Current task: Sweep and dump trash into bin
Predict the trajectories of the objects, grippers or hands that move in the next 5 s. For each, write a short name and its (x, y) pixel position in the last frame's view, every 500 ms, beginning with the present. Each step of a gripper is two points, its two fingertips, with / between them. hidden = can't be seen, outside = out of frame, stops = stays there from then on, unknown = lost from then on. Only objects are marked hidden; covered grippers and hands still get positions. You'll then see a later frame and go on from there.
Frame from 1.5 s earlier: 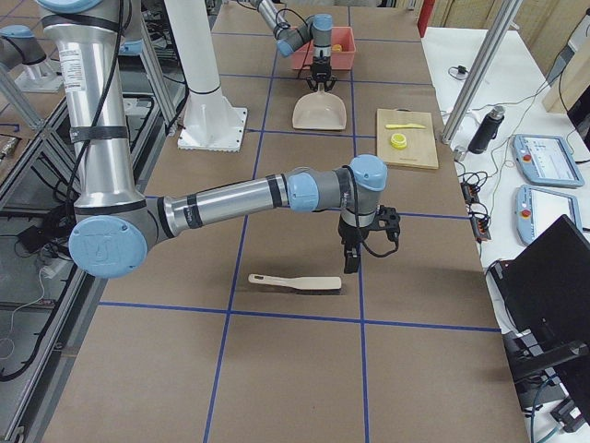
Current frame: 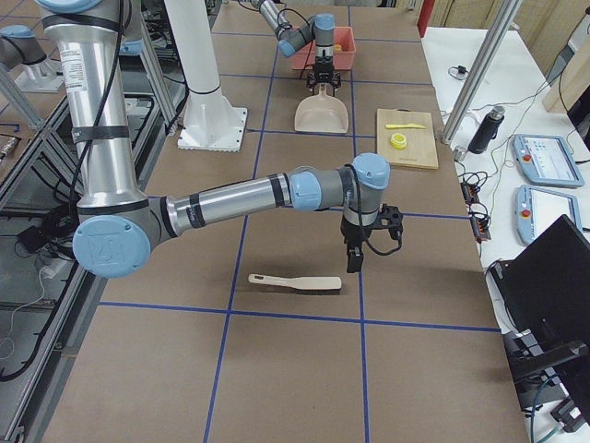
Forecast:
robot's left gripper: (329, 101)/(313, 101) (335, 81)/(317, 83) (357, 56)/(340, 64) (357, 44)/(346, 54) (347, 28)/(341, 35) (329, 9)/(328, 15) outside/(317, 3) outside stops
robot's right gripper: (347, 244)/(351, 271) (348, 244)/(352, 270) (348, 245)/(351, 272) (348, 246)/(352, 272) (349, 246)/(352, 273) (354, 245)/(358, 272) (358, 243)/(362, 269) (347, 259)/(342, 288) (332, 274)/(323, 304) (323, 275)/(313, 306) (322, 276)/(312, 306)

